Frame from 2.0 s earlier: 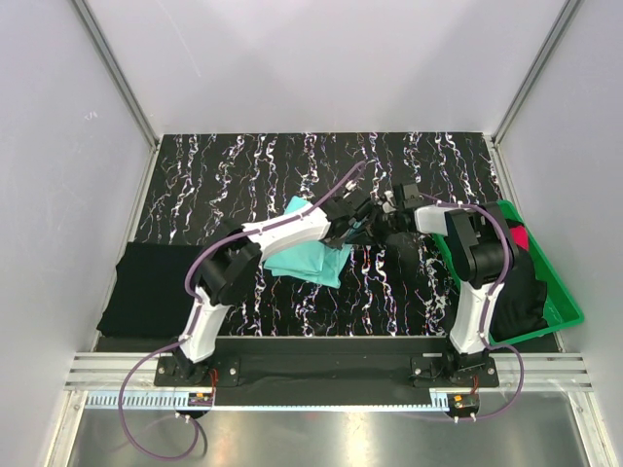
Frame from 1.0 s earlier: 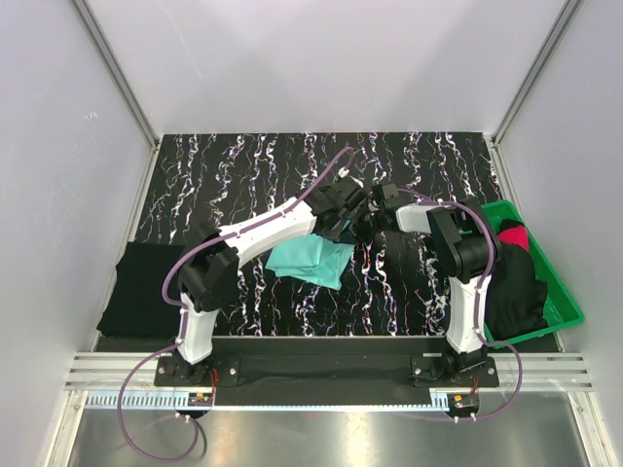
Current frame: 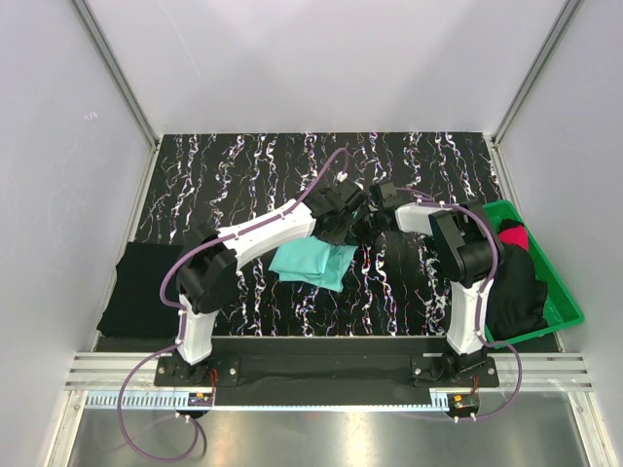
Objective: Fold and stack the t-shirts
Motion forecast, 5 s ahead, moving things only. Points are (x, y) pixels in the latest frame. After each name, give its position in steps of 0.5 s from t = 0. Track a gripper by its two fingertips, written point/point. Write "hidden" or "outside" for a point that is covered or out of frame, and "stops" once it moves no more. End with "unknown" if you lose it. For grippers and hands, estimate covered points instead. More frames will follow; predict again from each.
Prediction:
robot's left gripper: (333, 241)/(333, 241) (331, 239)/(331, 239) (334, 241)/(334, 241) (338, 244)/(338, 244) (340, 249)/(340, 249) (341, 249)/(341, 249) (340, 252)/(348, 255) (331, 229)/(336, 230) (348, 271)/(348, 271) (348, 283)/(349, 283) (349, 285)/(350, 285)
robot's right gripper: (336, 243)/(336, 243) (339, 243)/(339, 243) (342, 253)/(342, 253) (341, 254)/(341, 254) (342, 256)/(342, 256) (348, 261)/(348, 261) (351, 265)/(351, 265) (370, 243)/(370, 243) (358, 223)/(358, 223) (352, 237)/(352, 237) (359, 245)/(359, 245)

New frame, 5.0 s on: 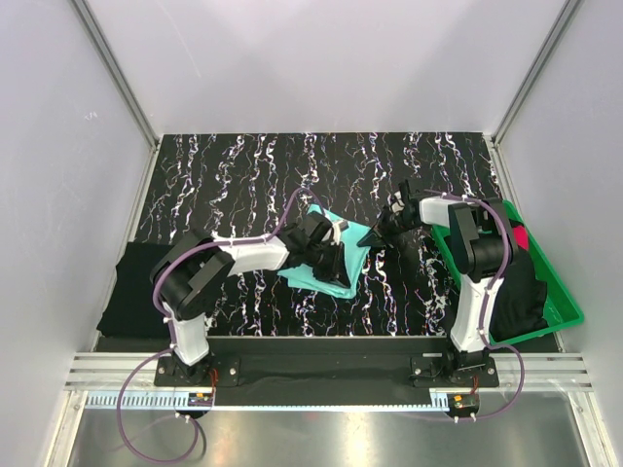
turquoise t-shirt: (328, 249) (328, 249) (328, 249) (328, 249) (332, 253) (336, 258) (336, 259) (336, 259) (338, 261) stops
robot's left gripper: (349, 285)/(350, 285) (348, 296)/(350, 296) (312, 250)/(315, 249) (281, 244)/(286, 242) (290, 272)/(295, 270) (293, 314)/(301, 313) (297, 251)/(302, 250) (306, 247)/(310, 245) (308, 244)/(311, 242) (303, 246)/(307, 244) (286, 232)/(294, 230)
robot's right gripper: (359, 245)/(359, 245) (359, 240)/(359, 240) (362, 228)/(362, 228) (377, 244)/(378, 245) (367, 242)/(368, 242) (363, 221)/(364, 221) (341, 240)/(342, 241) (309, 268)/(309, 268) (312, 287)/(313, 288) (338, 307)/(339, 307) (365, 305)/(365, 305)

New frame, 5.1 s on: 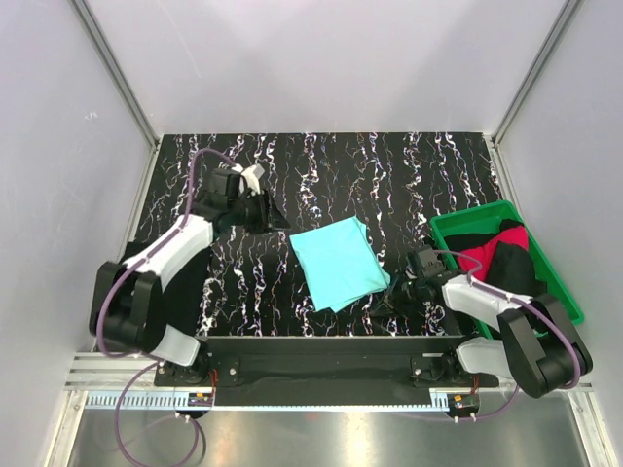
turquoise t-shirt: (339, 264) (336, 256) (330, 244) (329, 244) (329, 244) (330, 245) (334, 246) (336, 247) stops
robot's left gripper: (280, 228)/(289, 226) (261, 249)/(273, 246) (303, 261)/(312, 258) (317, 254)/(324, 251) (310, 256)/(317, 254) (306, 238)/(314, 235) (308, 257)/(315, 254) (328, 273)/(335, 269) (288, 237)/(297, 232) (279, 253)/(289, 248) (268, 253)/(273, 249)
robot's right gripper: (371, 312)/(371, 312) (375, 273)/(375, 274) (381, 242)/(382, 242) (340, 267)/(341, 268) (357, 282)/(357, 283) (358, 246)/(359, 246) (362, 249)/(363, 250) (378, 227)/(379, 228) (375, 213)/(385, 217) (350, 243)/(379, 236) (331, 284)/(350, 260)

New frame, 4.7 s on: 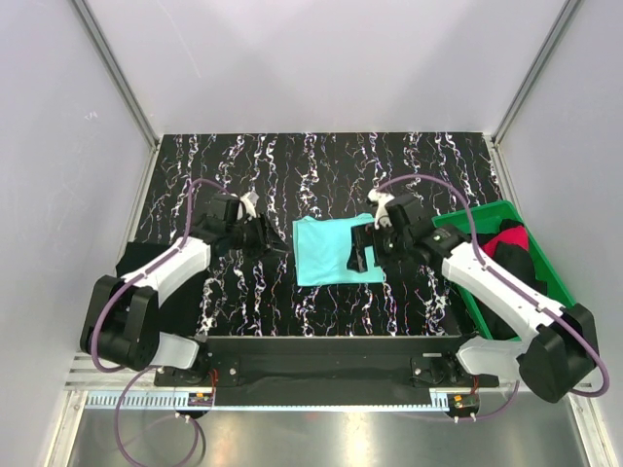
robot's left gripper: (281, 254)/(289, 249) (255, 254)/(263, 246) (238, 253)/(248, 240) (237, 258)/(250, 239) (257, 256)/(271, 236) (261, 257)/(276, 236) (254, 258)/(269, 237) (252, 264)/(267, 244) (260, 264)/(275, 243) (287, 261)/(301, 240) (305, 251)/(317, 231)
robot's right gripper: (347, 265)/(374, 258) (319, 294)/(328, 269) (305, 298)/(306, 286) (304, 287)/(304, 283) (303, 274)/(303, 274) (303, 288)/(307, 267) (318, 294)/(319, 281) (312, 279)/(312, 275) (316, 271)/(316, 271) (318, 266)/(318, 266) (320, 262)/(320, 262)

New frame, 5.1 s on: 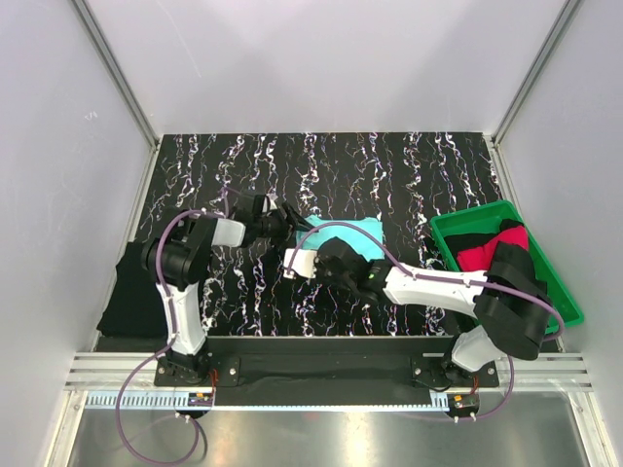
turquoise t-shirt: (337, 248) (321, 248) (279, 237) (222, 230) (189, 234) (172, 236) (169, 245) (169, 252) (167, 262) (161, 280) (157, 286)
robot's left gripper: (308, 246)/(317, 230) (300, 231)/(300, 231) (251, 212)/(251, 212) (188, 205)/(188, 205) (149, 212)/(149, 212) (131, 216)/(131, 216) (128, 234)/(128, 234) (123, 251)/(123, 251) (124, 269)/(124, 269) (124, 298)/(129, 286) (135, 263)/(155, 231)
robot's right gripper: (321, 261)/(321, 261) (322, 263)/(333, 240) (348, 256)/(370, 234) (352, 265)/(373, 244) (351, 268)/(372, 247) (351, 271)/(372, 250) (351, 272)/(372, 251) (352, 273)/(373, 252) (353, 274)/(375, 253) stops

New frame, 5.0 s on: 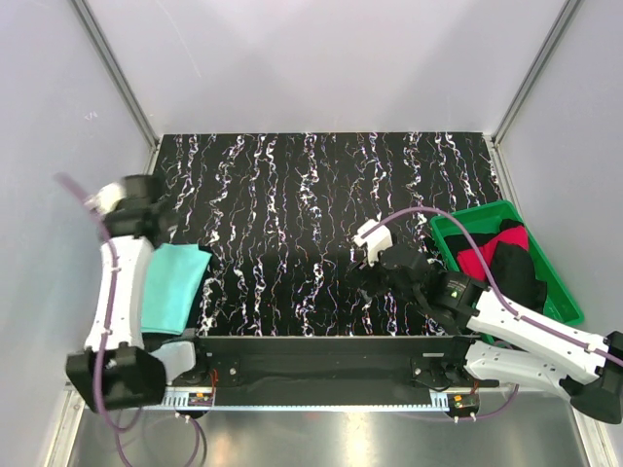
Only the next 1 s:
robot's left gripper: (147, 255)/(168, 225) (260, 270)/(284, 258) (266, 262)/(257, 261)
robot's right gripper: (352, 278)/(376, 258) (357, 295)/(380, 297) (368, 281)/(374, 299)

